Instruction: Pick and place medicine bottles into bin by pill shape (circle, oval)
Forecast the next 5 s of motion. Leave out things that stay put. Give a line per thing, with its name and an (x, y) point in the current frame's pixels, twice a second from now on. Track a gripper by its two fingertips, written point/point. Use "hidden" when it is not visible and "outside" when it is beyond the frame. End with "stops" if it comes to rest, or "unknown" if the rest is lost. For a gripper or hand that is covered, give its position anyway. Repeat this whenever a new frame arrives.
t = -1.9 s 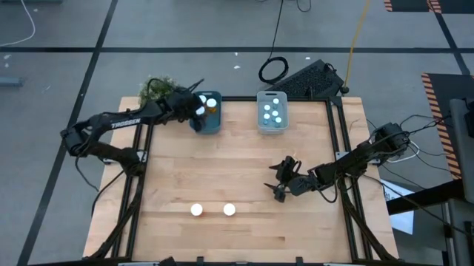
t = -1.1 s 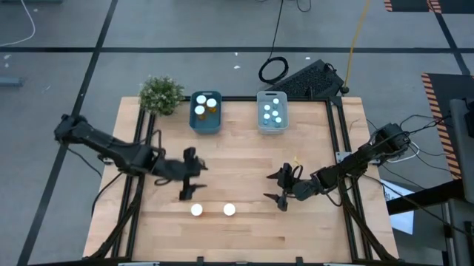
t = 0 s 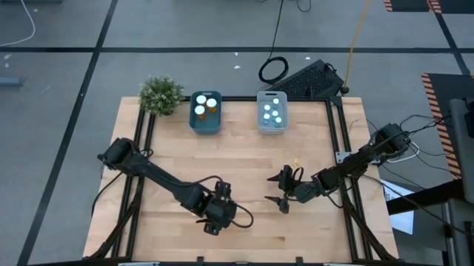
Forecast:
amber bottle with white cap: hidden hidden hidden hidden (215, 126) (214, 122) (212, 117) stops
robot's left gripper: (231, 198)/(226, 218) (232, 199)/(227, 215) (231, 201)/(228, 212) (226, 172)/(224, 184) (213, 122)/(214, 134) (208, 105)/(211, 115) (206, 104)/(210, 113) (208, 109)/(211, 118) (208, 108)/(212, 118) (208, 107)/(213, 119) (209, 128)/(211, 143)

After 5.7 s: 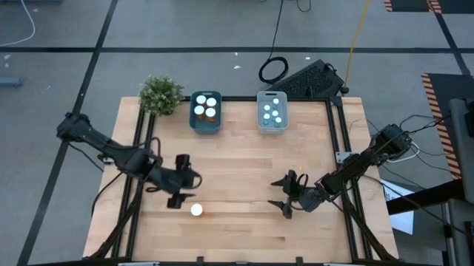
amber bottle with white cap: (197, 210) (197, 210) hidden hidden hidden hidden hidden hidden (202, 127) (200, 114) (201, 117)
robot's left gripper: (199, 176)/(197, 194) (193, 185)/(190, 203) (194, 201)/(186, 218) (199, 201)/(193, 218) (200, 199)/(194, 215) (201, 203)/(196, 213) (202, 196)/(198, 207) (204, 158)/(201, 170) (198, 114)/(199, 125) (195, 107)/(198, 117) (198, 110)/(200, 119)

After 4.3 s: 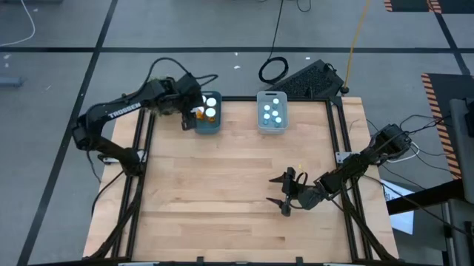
robot's left gripper: (193, 105)/(195, 115) (198, 108)/(200, 118) (198, 112)/(200, 121) (198, 114)/(200, 122) (197, 112)/(200, 123) (195, 105)/(199, 118) (194, 115)/(198, 126) (199, 137)/(200, 141) (200, 141)/(200, 141) (198, 152)/(198, 153) (194, 157)/(194, 157)
robot's right gripper: (266, 198)/(269, 181) (266, 198)/(269, 182) (267, 200)/(270, 183) (267, 200)/(270, 184) (267, 200)/(270, 184) (265, 196)/(269, 180) (265, 174)/(267, 166) (276, 170)/(276, 170) (288, 162)/(288, 162) (291, 159)/(291, 159) (292, 159)/(292, 159)

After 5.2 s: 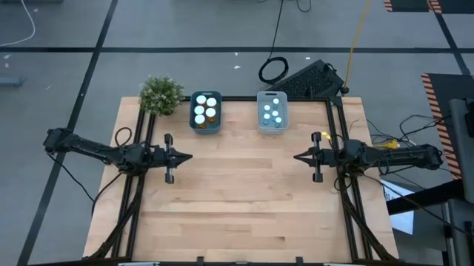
robot's left gripper: (193, 157)/(193, 157) (191, 157)/(191, 157) (191, 157)/(191, 157) (191, 159)/(191, 159) (187, 157)/(187, 157) (186, 156)/(186, 156) (186, 149)/(186, 150) stops

